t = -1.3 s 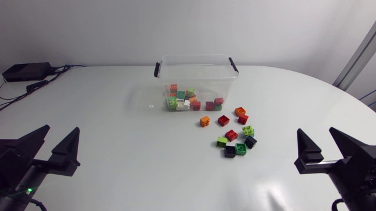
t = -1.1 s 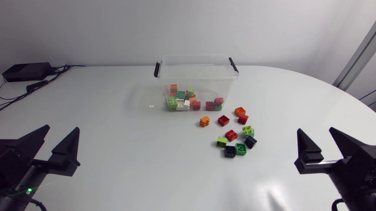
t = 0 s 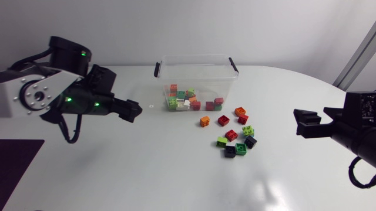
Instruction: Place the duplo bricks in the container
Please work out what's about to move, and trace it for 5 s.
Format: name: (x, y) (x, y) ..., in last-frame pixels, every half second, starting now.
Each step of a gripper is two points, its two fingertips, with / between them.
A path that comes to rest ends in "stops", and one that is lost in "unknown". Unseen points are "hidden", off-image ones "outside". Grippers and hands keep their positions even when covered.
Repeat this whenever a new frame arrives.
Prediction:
orange duplo brick: (204, 121) (204, 121) (204, 121) (204, 121) (204, 121) hidden (207, 124) (200, 95) (193, 66) (188, 63) (184, 90)
black duplo brick: (250, 142) (250, 142) (250, 142) (250, 142) (250, 142) (250, 141) (252, 141) (242, 109) (232, 77) (218, 72) (202, 98)
robot's left gripper: (121, 107)/(143, 114) (157, 116)/(170, 131) (177, 116)/(188, 129) (189, 116)/(199, 129) (197, 116)/(207, 128) (204, 122)/(208, 129) (204, 128)/(207, 133) (198, 122)/(201, 127) (193, 68)/(198, 72) (182, 50)/(187, 54) (177, 54)/(191, 61)
robot's right gripper: (289, 114)/(321, 113) (272, 134)/(297, 131) (263, 156)/(281, 147) (250, 155)/(266, 144) (244, 151)/(257, 142) (246, 149)/(251, 145) (249, 147)/(253, 144) (253, 136)/(258, 132) (241, 85)/(246, 83) (212, 61)/(217, 58) (204, 72)/(220, 65)

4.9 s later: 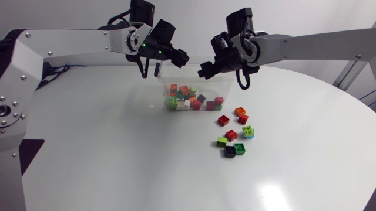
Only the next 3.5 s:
black duplo brick: (201, 98) (207, 95) (212, 92) hidden hidden hidden hidden (214, 90)
lime green studded duplo brick: (248, 131) (248, 131) (248, 131) (248, 131) (248, 131) (248, 131) (250, 114) (248, 87)
lime green duplo brick: (222, 142) (222, 142) (222, 142) (222, 142) (222, 142) (222, 141) (216, 142) (211, 143)
robot's left gripper: (178, 55)/(190, 61) (191, 62)/(207, 79) (213, 115)/(219, 140) (214, 136)/(215, 160) (222, 133)/(222, 154) (222, 141)/(223, 150) (215, 138)/(215, 145) (208, 95)/(209, 103)
robot's right gripper: (202, 73)/(216, 68) (240, 84)/(262, 75) (249, 133)/(262, 113) (252, 146)/(256, 122) (250, 142)/(250, 120) (248, 145)/(247, 131) (252, 135)/(251, 127) (243, 95)/(245, 87)

